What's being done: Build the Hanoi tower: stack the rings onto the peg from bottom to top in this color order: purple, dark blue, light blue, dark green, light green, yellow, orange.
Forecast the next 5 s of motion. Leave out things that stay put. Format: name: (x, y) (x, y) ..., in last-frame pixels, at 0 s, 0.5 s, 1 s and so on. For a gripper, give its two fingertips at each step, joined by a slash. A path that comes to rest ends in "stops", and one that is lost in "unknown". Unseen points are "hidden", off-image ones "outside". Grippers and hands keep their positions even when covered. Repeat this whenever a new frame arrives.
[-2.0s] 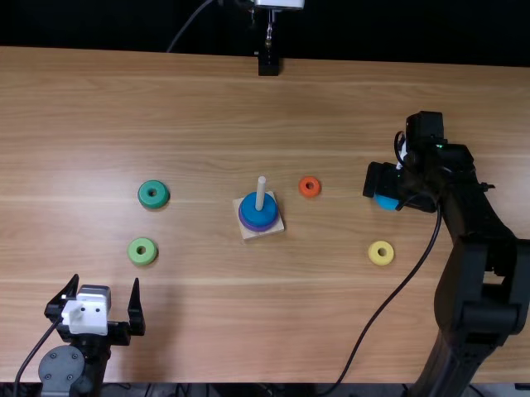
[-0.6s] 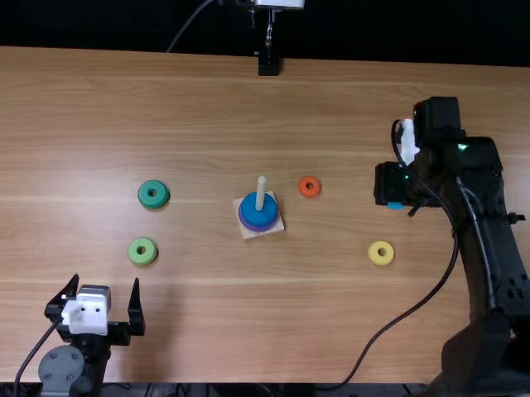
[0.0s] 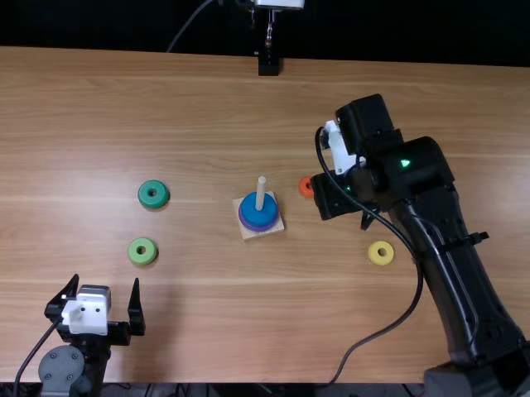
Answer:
robot's right gripper: (315, 197)/(350, 186) (269, 190)/(303, 174) (250, 185)/(284, 168) (243, 183)/(275, 167) (241, 186)/(273, 170) (243, 200)/(280, 181) (240, 202)/(284, 180) (227, 173)/(274, 149) (309, 135)/(365, 123) (392, 140)/(453, 139) (427, 202)/(489, 208)

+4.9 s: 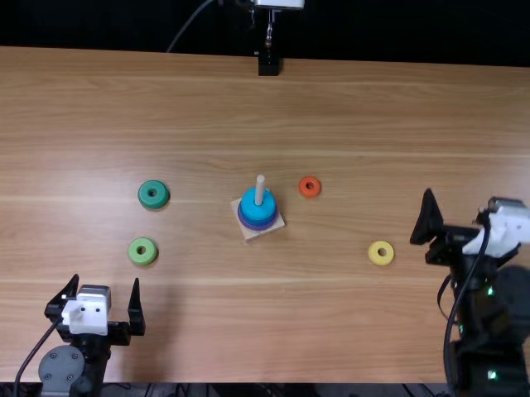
robot's left gripper: (82, 277)/(138, 281) (82, 277)/(138, 281) (82, 277)/(138, 281) (82, 277)/(138, 281) (82, 277)/(138, 281) (82, 277)/(138, 281) (69, 273)/(127, 274) (49, 214)/(113, 215) (90, 187)/(144, 187) (114, 184)/(163, 184) (131, 195)/(177, 196)
robot's right gripper: (428, 192)/(491, 198) (411, 249)/(472, 252) (396, 267)/(451, 271) (394, 275)/(449, 278) (393, 286)/(447, 291) stops

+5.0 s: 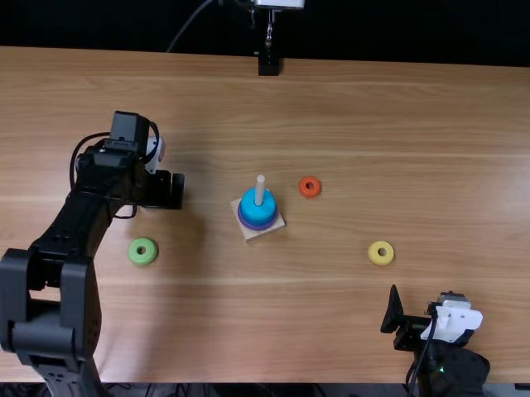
robot's left gripper: (131, 195)/(177, 196) (133, 191)/(178, 195) (131, 194)/(176, 203) (133, 190)/(176, 199) (140, 192)/(168, 198) (128, 196)/(157, 203) (138, 182)/(169, 193) (164, 173)/(198, 182) (186, 154)/(222, 159) (214, 168)/(249, 174) (238, 166)/(272, 173)

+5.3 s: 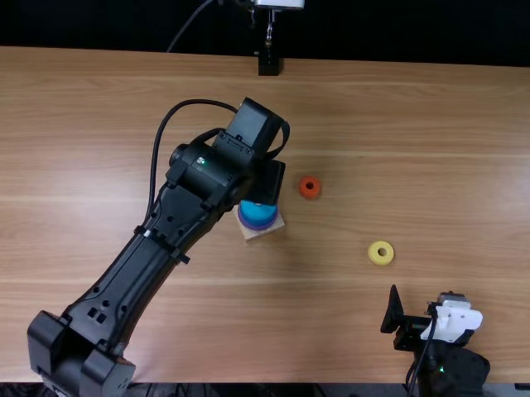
robot's left gripper: (240, 173)/(274, 180) (248, 173)/(281, 181) (240, 185)/(277, 194) (230, 193)/(279, 204) (196, 164)/(250, 168) (126, 182)/(183, 178) (111, 217)/(165, 215) (109, 253)/(160, 258) (112, 241)/(162, 245) (111, 249)/(161, 254) (110, 258)/(158, 261)

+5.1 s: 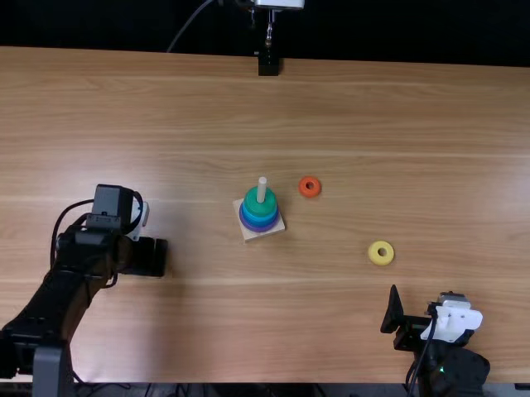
robot's left gripper: (110, 255)/(159, 258) (112, 252)/(160, 256) (119, 252)/(153, 255) (122, 239)/(150, 241) (107, 239)/(138, 241) (125, 202)/(159, 207) (189, 176)/(221, 182) (225, 172)/(257, 179) (241, 182)/(272, 190) (247, 178)/(278, 186) (248, 178)/(278, 185)

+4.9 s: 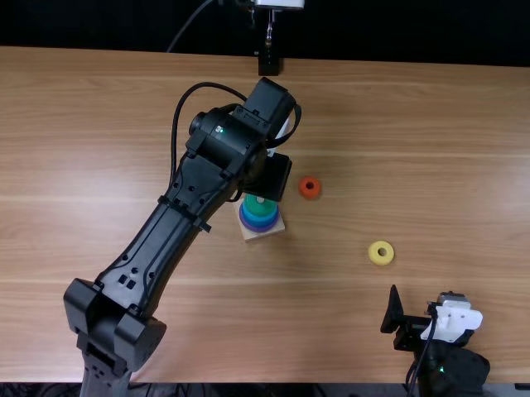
robot's left gripper: (248, 177)/(278, 185) (246, 179)/(280, 188) (240, 172)/(286, 184) (190, 134)/(243, 138) (107, 164)/(163, 159) (68, 183)/(127, 175) (71, 242)/(127, 237) (81, 266)/(132, 262) (79, 276)/(131, 270) (90, 279)/(142, 279) (90, 277)/(145, 282)

